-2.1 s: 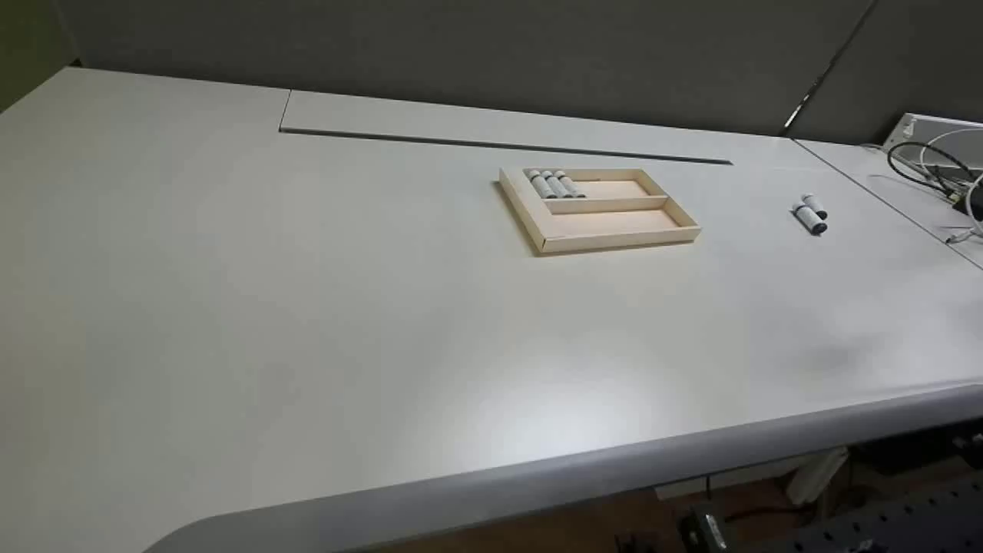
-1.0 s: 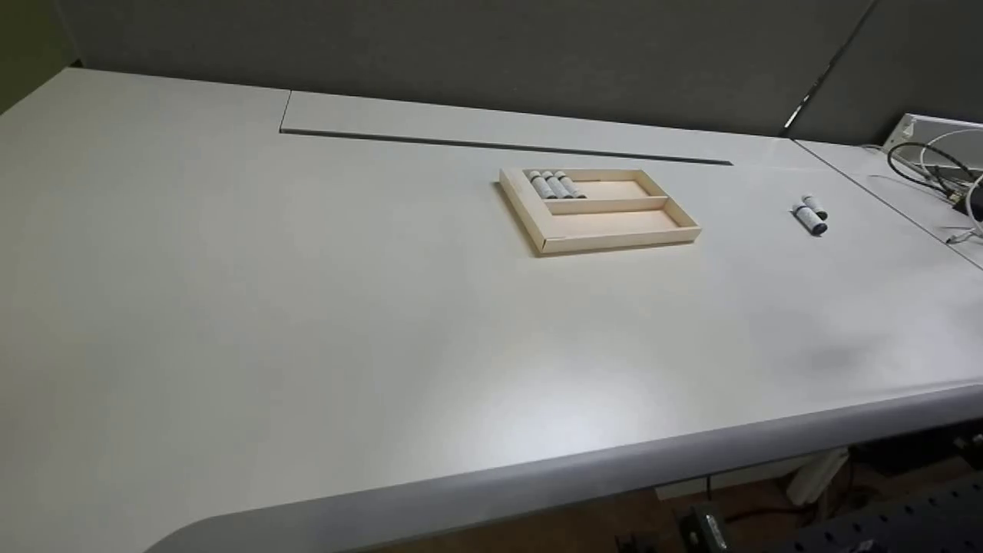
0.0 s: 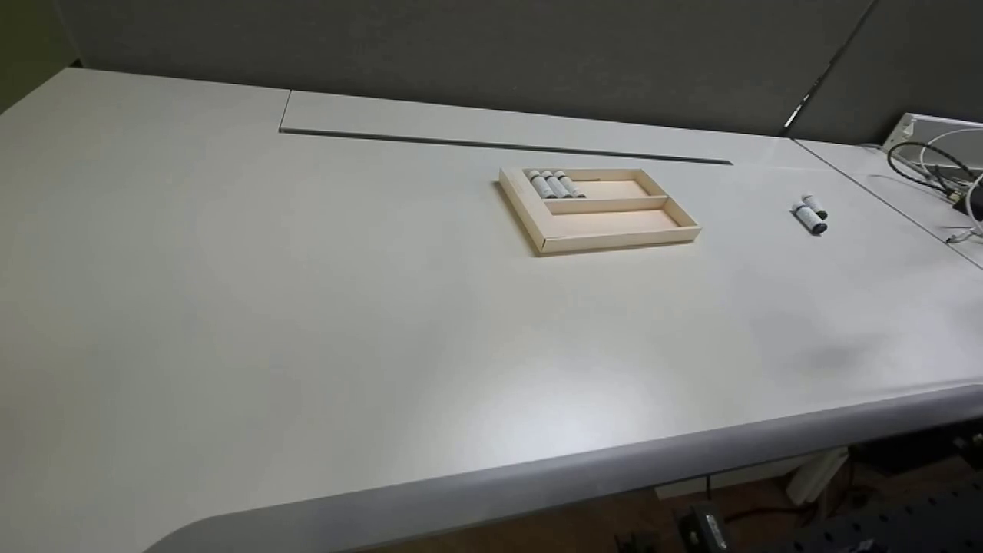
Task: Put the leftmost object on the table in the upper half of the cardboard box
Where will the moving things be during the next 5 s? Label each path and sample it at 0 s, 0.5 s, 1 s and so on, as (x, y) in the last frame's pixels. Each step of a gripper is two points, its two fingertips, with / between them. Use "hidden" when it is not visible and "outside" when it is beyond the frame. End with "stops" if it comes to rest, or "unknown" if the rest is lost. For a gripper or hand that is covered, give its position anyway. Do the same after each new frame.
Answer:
white cylinder with black cap: (809, 218) (809, 218) (809, 218) (809, 218) (809, 218) (809, 218) (809, 218) (808, 218) (804, 217) (798, 179) (733, 143)
gripper: outside outside (972, 130)/(907, 126) (969, 127)/(905, 122) (903, 148)/(849, 140) (861, 177)/(813, 171) (840, 202)/(795, 195) (826, 220)/(782, 213) (809, 218)/(789, 215) (805, 181)/(791, 179) (743, 131)/(731, 129)

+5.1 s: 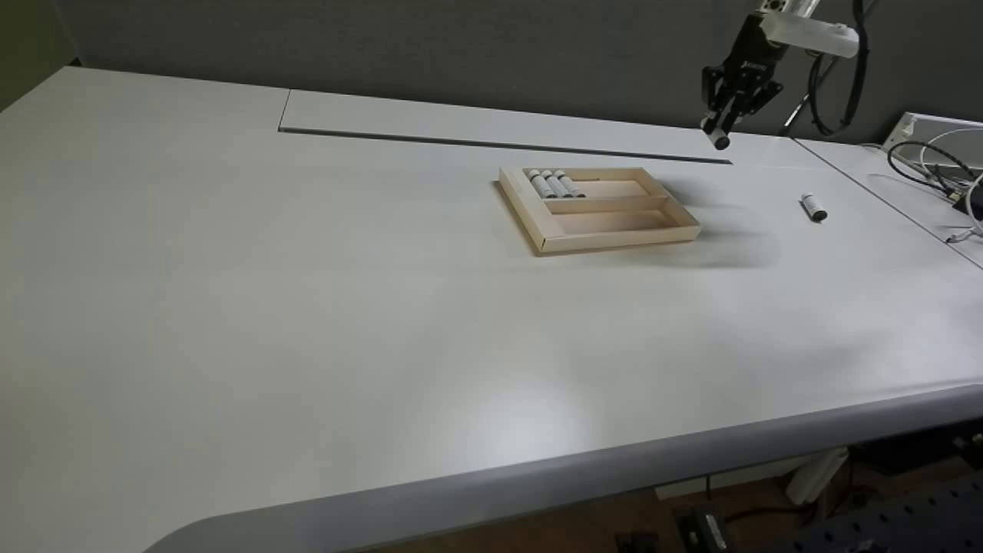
white cylinder with black cap: (714, 134) (665, 160) (664, 163) (661, 166) (647, 176) (631, 180) (615, 180) (599, 183) (588, 184) stops
gripper: (722, 134)/(710, 132) (668, 160)/(655, 159) (669, 162)/(656, 161) (667, 164)/(654, 163) (651, 177)/(638, 176) (633, 179)/(621, 178) (620, 177)/(607, 176) (600, 185)/(589, 184) (590, 182)/(573, 181) (601, 162)/(575, 160) (600, 170)/(596, 170)

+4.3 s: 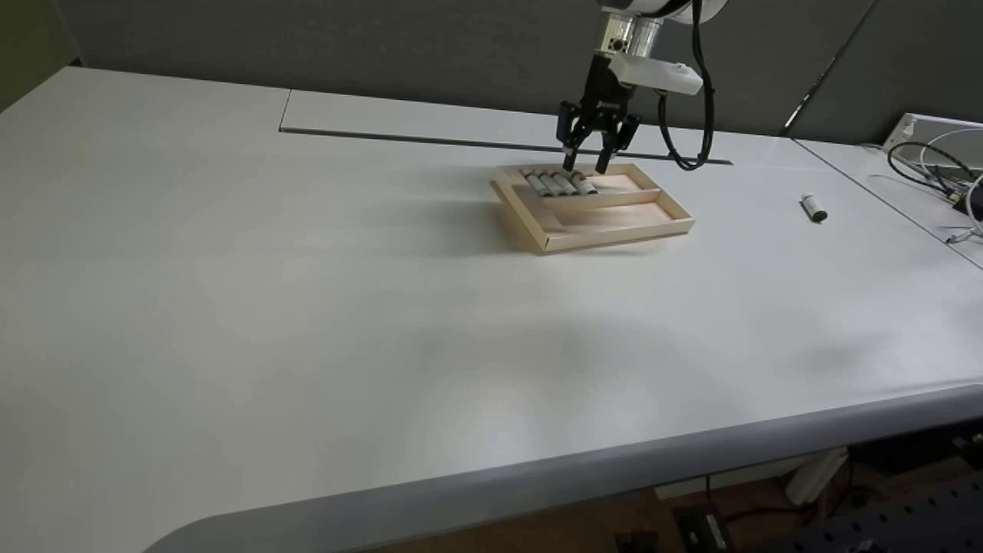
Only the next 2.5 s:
gripper: (597, 171)/(568, 169) (603, 164)/(589, 163) (594, 179)/(594, 179) (583, 184)/(583, 184) (577, 194)/(576, 194) (578, 167)/(578, 167)

